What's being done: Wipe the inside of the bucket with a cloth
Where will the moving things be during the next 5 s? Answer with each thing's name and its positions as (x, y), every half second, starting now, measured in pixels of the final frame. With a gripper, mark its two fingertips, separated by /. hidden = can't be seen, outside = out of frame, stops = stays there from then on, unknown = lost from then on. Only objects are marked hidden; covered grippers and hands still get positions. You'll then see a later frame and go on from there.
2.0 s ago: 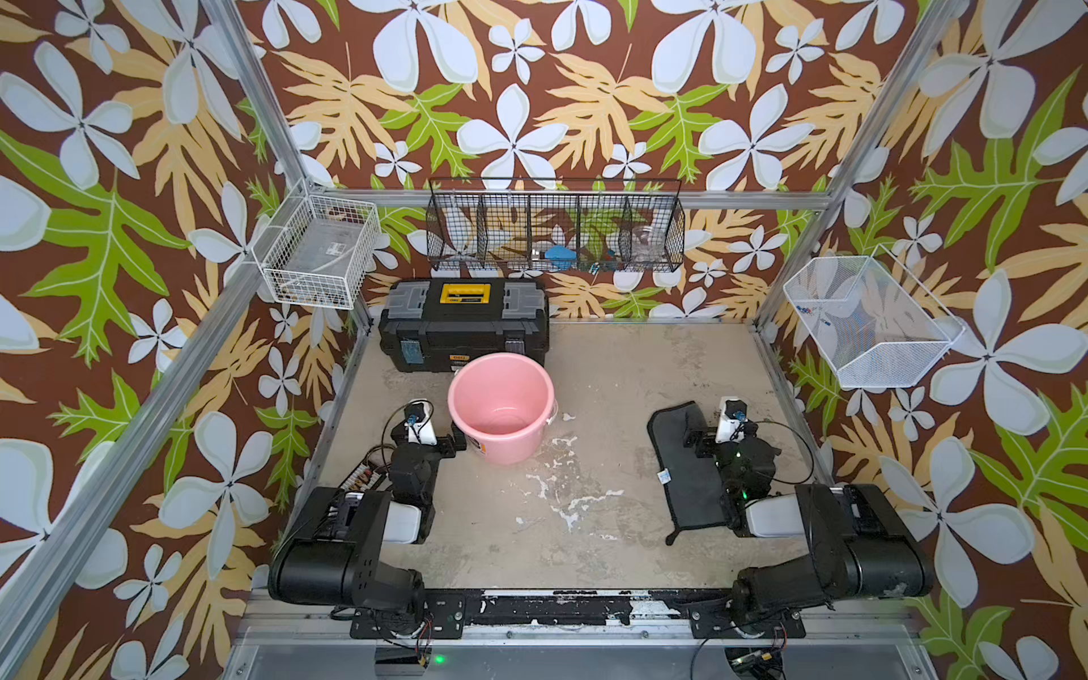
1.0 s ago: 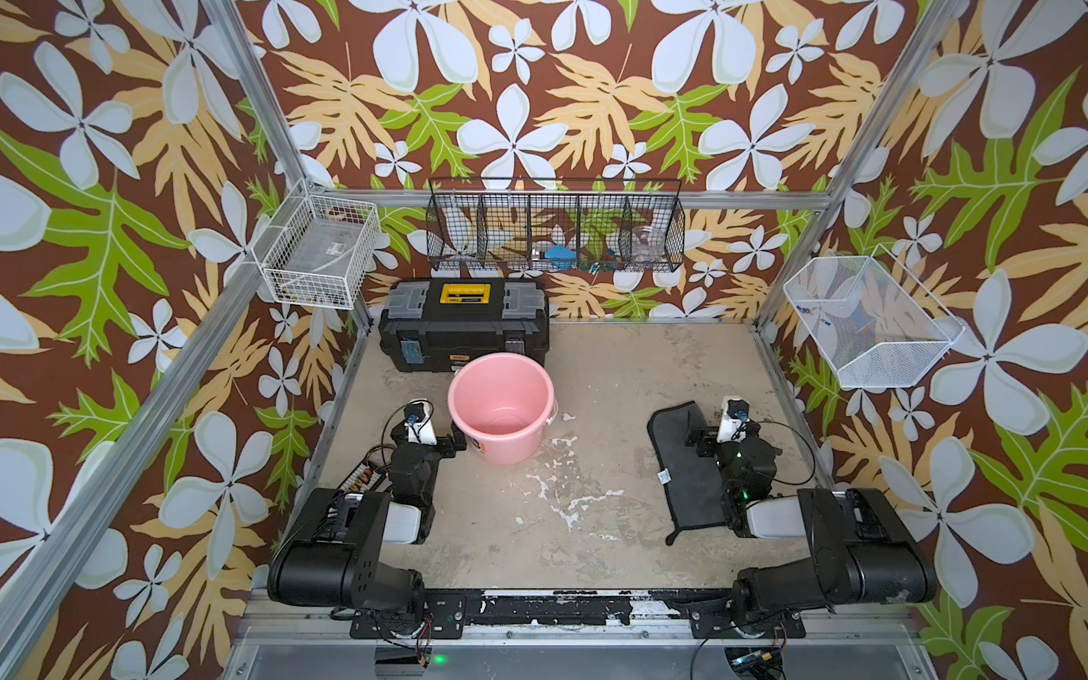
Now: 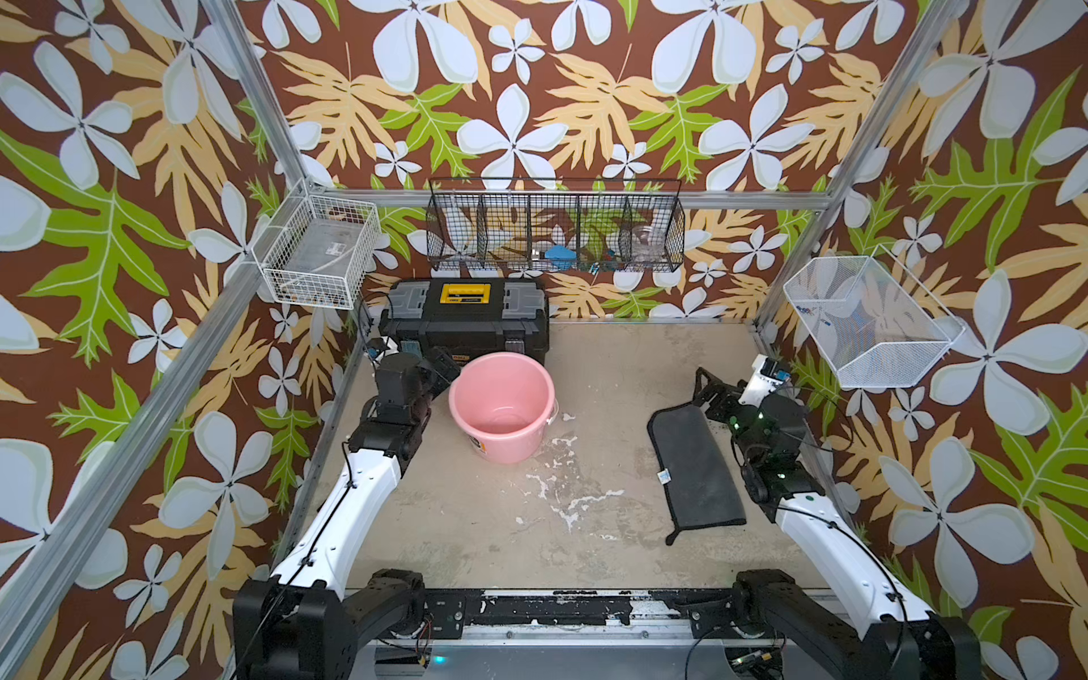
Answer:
pink bucket: (501, 408) (501, 408) (502, 408) (503, 408) (503, 408) (506, 402) (507, 393) (503, 377) (502, 374) (504, 378) (507, 387)
robot's left gripper: (414, 378)/(446, 350) (434, 407)/(467, 378) (444, 416)/(472, 397) (454, 414)/(472, 403) (457, 415)/(469, 409) (462, 410)/(467, 407) (459, 406)/(464, 404) (456, 391)/(462, 388) stops
robot's right gripper: (700, 370)/(738, 382) (687, 363)/(724, 375) (680, 372)/(714, 385) (679, 372)/(713, 386) (681, 370)/(714, 383) (678, 379)/(716, 392) (681, 415)/(719, 433) (673, 437)/(712, 458) (673, 446)/(713, 466) (674, 452)/(713, 470) (688, 451)/(705, 458)

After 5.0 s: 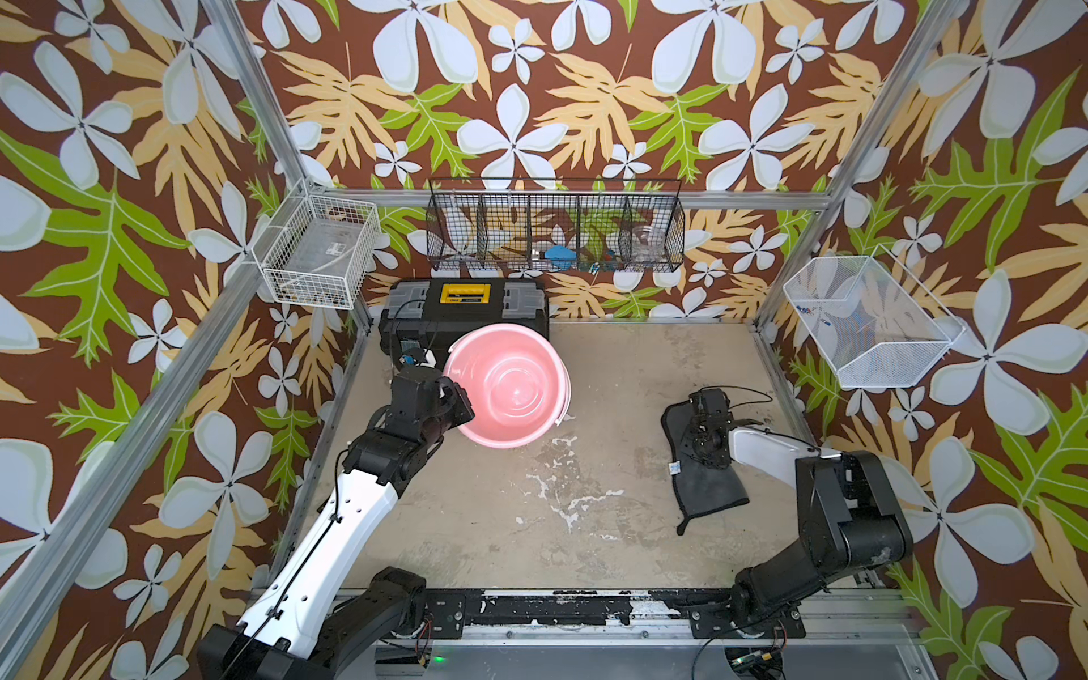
pink bucket: (507, 386) (515, 397) (525, 407) (531, 408) (546, 408) (546, 408) (545, 412) (541, 414) (542, 427) stops
dark grey cloth: (702, 461) (692, 424) (677, 380) (608, 385) (550, 396) (552, 415) (552, 428) (547, 432) (546, 444) (546, 447) (538, 442)
robot's left gripper: (460, 394)/(465, 392) (458, 404)/(463, 402) (479, 417)/(484, 415) (484, 421)/(490, 418) (499, 415)/(505, 413) (501, 413)/(506, 411) (500, 421)/(505, 419) (501, 421)/(506, 419) (501, 437)/(506, 434) stops
robot's right gripper: (686, 451)/(707, 459) (687, 424)/(690, 426) (679, 362)/(681, 362) (588, 367)/(589, 366) (540, 383)/(542, 381) (539, 402)/(541, 401) (543, 422)/(545, 420) (530, 430)/(532, 428) (515, 455)/(517, 454) (518, 441)/(520, 440) (520, 430)/(522, 429)

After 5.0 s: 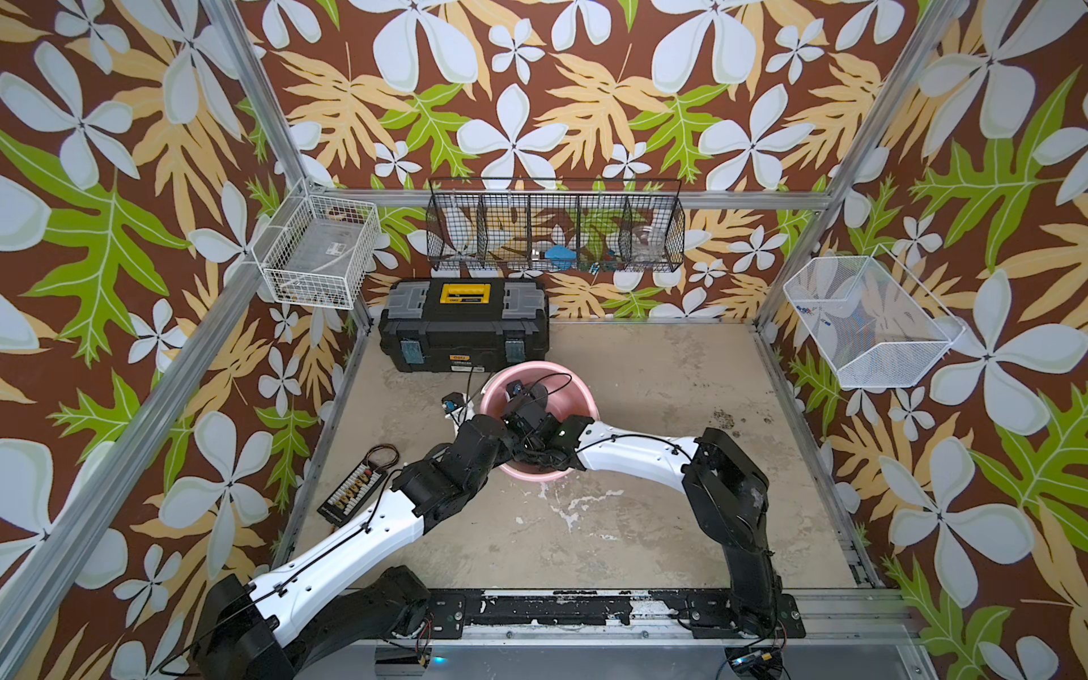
dark grey cloth: (537, 442) (537, 452) (539, 455) (563, 438) (549, 415) (541, 428) (541, 430) (542, 440) (541, 444) stops
robot's right gripper: (519, 430)/(522, 429) (515, 456)/(517, 454) (507, 471)/(509, 469) (548, 442)/(549, 441) (541, 393)/(543, 391) (526, 420)/(528, 418) (538, 413)/(540, 411) (547, 412)/(549, 411) (545, 429)/(547, 428) (524, 459)/(526, 458) (527, 455)/(529, 453)

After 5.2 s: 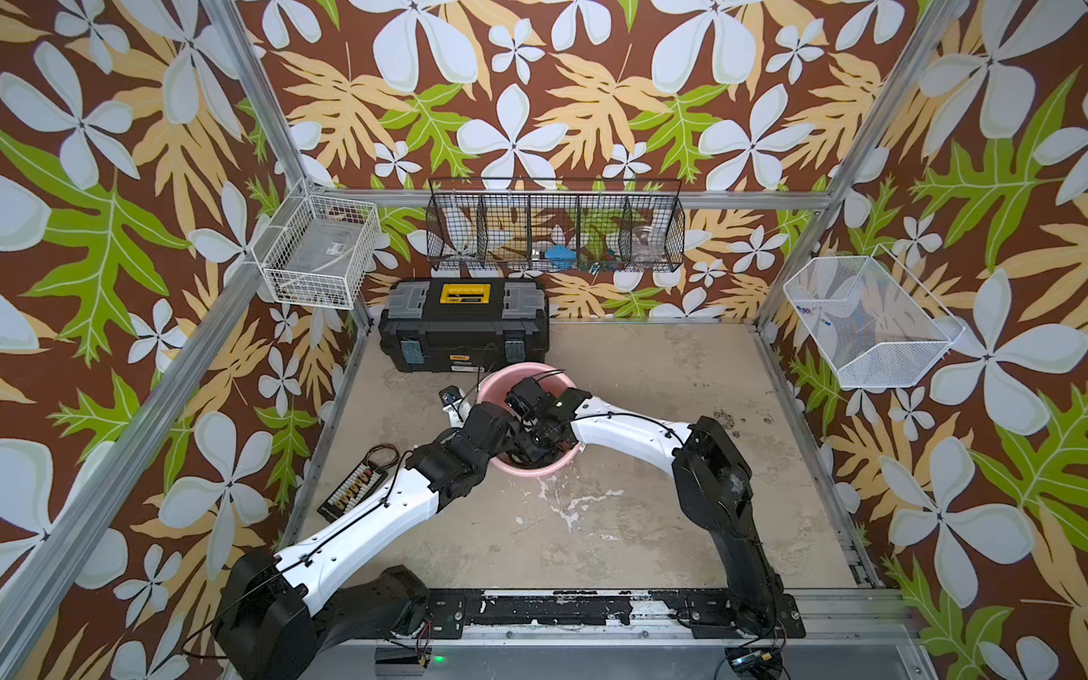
dark grey cloth: (534, 440) (538, 433) (545, 423) (550, 418) (551, 419) (557, 415) (566, 408) (591, 393) (592, 389) (559, 411) (537, 429)
robot's right gripper: (535, 446)/(536, 444) (541, 433)/(543, 431) (556, 408)/(558, 407) (559, 407)/(561, 405) (562, 400)/(564, 399) (565, 397)/(567, 396) (572, 382)/(575, 381) (594, 362)/(597, 360) (593, 363)/(596, 362) (543, 403)/(545, 402) (508, 412)/(510, 411)

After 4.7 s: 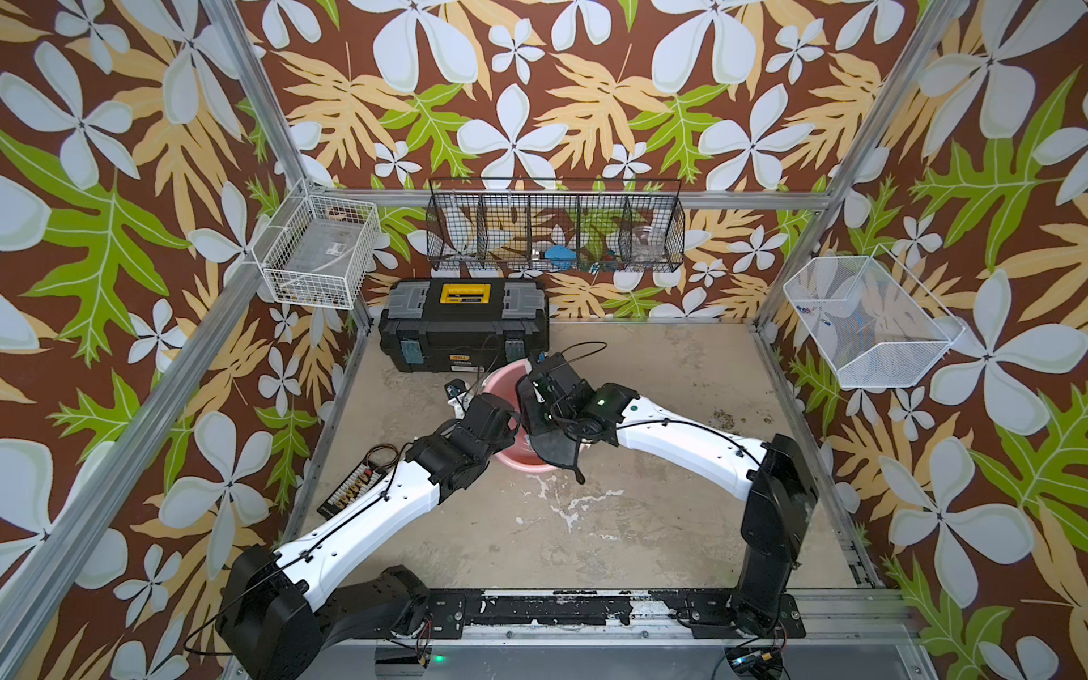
dark grey cloth: (551, 423) (527, 433) (532, 425) (532, 429) (534, 433) (536, 434) stops
robot's right gripper: (529, 411)/(532, 410) (504, 414)/(506, 413) (520, 397)/(522, 397) (505, 396)/(508, 396) (505, 410)/(507, 410) (521, 409)/(523, 408) (515, 416)/(517, 415) (517, 422)/(519, 421) (536, 395)/(539, 394) (537, 405)/(540, 404) (547, 415)/(549, 414)

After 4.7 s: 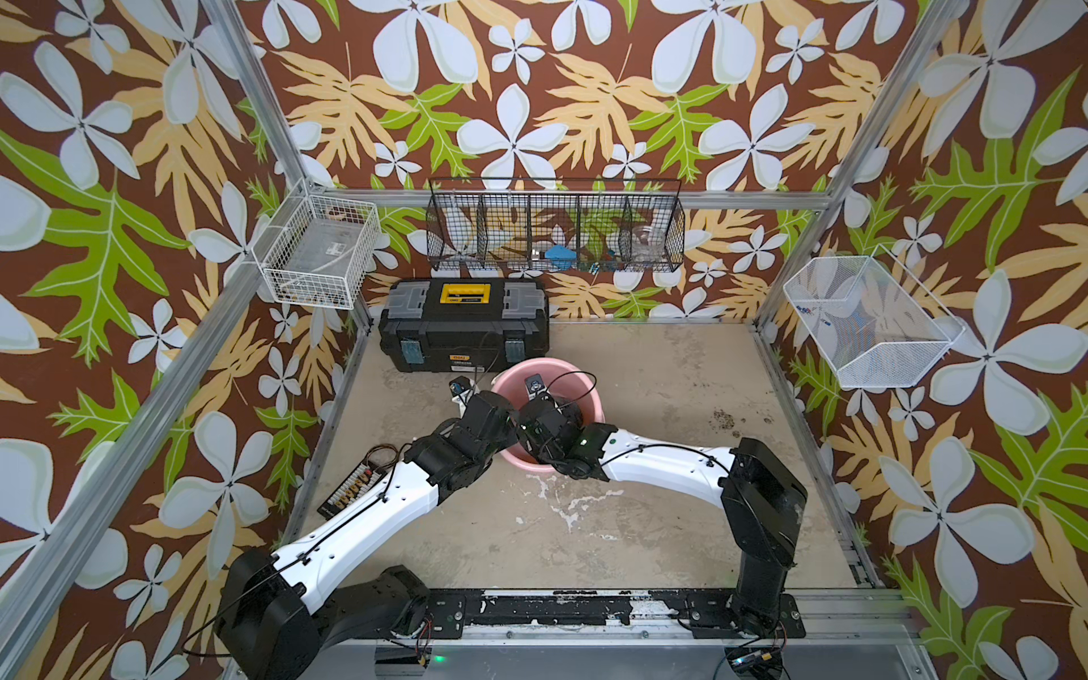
dark grey cloth: (544, 433) (542, 439) (541, 443) (546, 427) (552, 407) (553, 399) (554, 398) (556, 396) (549, 394) (554, 391) (545, 394)
robot's left gripper: (497, 424)/(502, 421) (496, 427)/(501, 424) (502, 438)/(507, 435) (503, 444)/(508, 441) stops
robot's right gripper: (543, 414)/(545, 413) (546, 415)/(548, 414) (549, 414)/(551, 413) (545, 396)/(548, 395) (543, 377)/(546, 377) (532, 378)/(535, 377) (541, 368)/(543, 368) (544, 372)/(547, 371) (536, 369)/(539, 369) stops

